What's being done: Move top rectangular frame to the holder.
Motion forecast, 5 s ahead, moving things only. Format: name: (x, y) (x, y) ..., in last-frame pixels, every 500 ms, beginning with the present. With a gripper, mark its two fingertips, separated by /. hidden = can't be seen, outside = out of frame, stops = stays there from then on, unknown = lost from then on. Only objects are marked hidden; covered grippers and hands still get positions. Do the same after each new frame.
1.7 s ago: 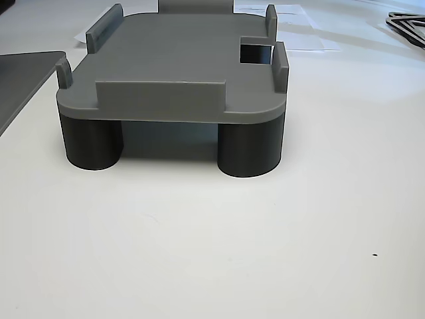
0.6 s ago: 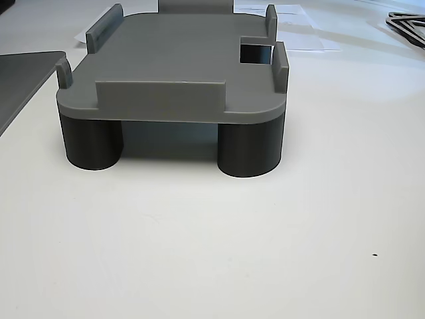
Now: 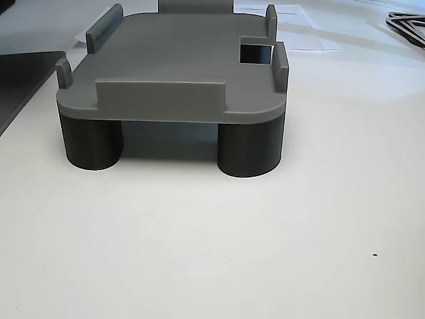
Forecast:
rectangular frame with tan adhesive backing: hidden hidden hidden (196, 13) (183, 24) (179, 35) (180, 46) stops
black robot gripper: outside outside outside (93, 40)/(111, 37) (81, 49)/(99, 46) (74, 43)/(106, 39) (71, 28)/(124, 21) outside outside outside outside

